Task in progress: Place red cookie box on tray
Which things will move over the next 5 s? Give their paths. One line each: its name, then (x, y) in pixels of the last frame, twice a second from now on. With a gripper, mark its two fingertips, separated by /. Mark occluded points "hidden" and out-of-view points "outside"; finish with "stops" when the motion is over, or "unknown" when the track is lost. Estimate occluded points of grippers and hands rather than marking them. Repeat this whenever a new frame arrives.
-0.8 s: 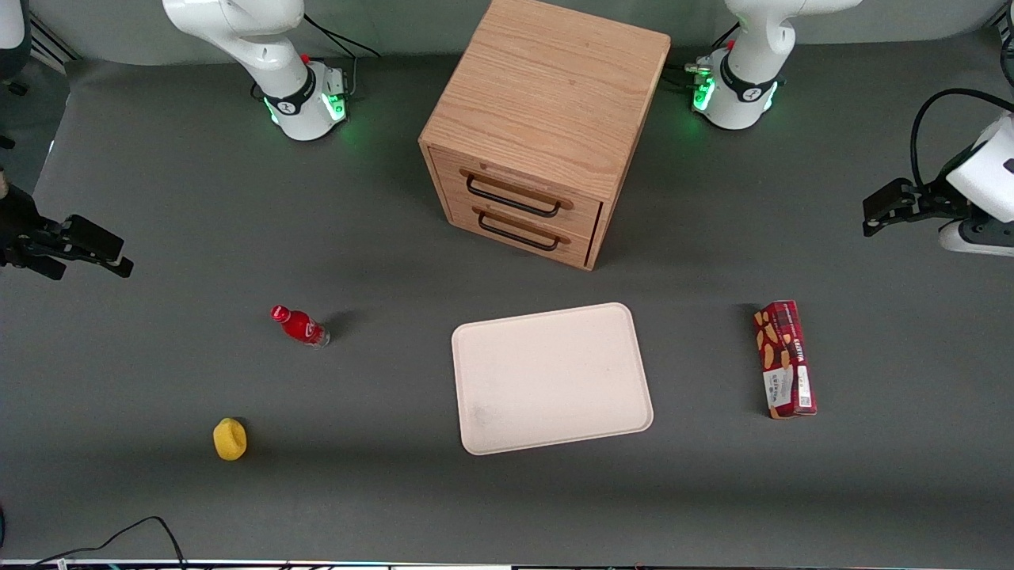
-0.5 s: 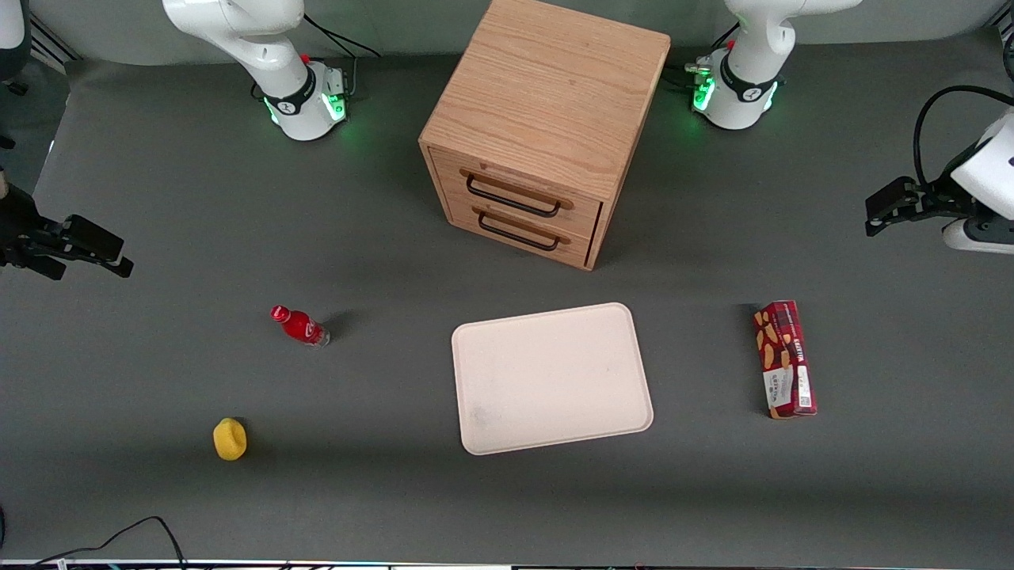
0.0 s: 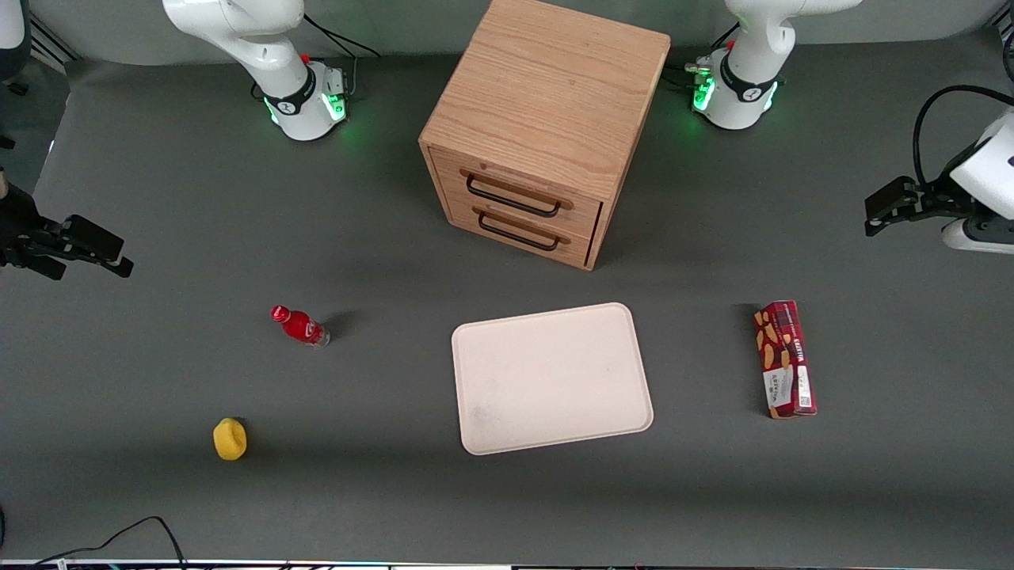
red cookie box: (784, 359) (784, 359) (784, 359) (784, 359) (784, 359) (784, 359) (748, 361) (685, 364) (639, 367) (621, 371) (615, 372)
gripper: (869, 231)/(941, 237) (869, 231)/(940, 237) (869, 231)/(940, 237) (868, 232)/(939, 238) (817, 281)/(875, 288) (766, 342)/(813, 348) (776, 360)/(794, 361) (717, 378)/(721, 378) (623, 373)/(626, 373) (616, 382)/(633, 379) (721, 365)/(775, 356)

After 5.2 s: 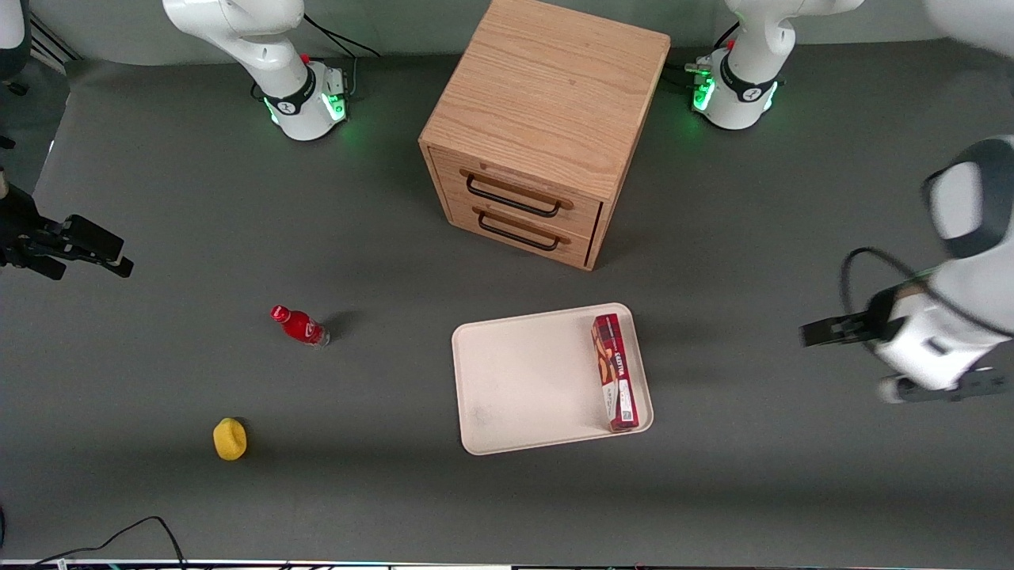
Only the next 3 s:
gripper: (810, 339)/(869, 332) (918, 280)/(986, 277) (874, 256)/(938, 255) (864, 257)/(928, 258) (860, 259)/(926, 261) stops

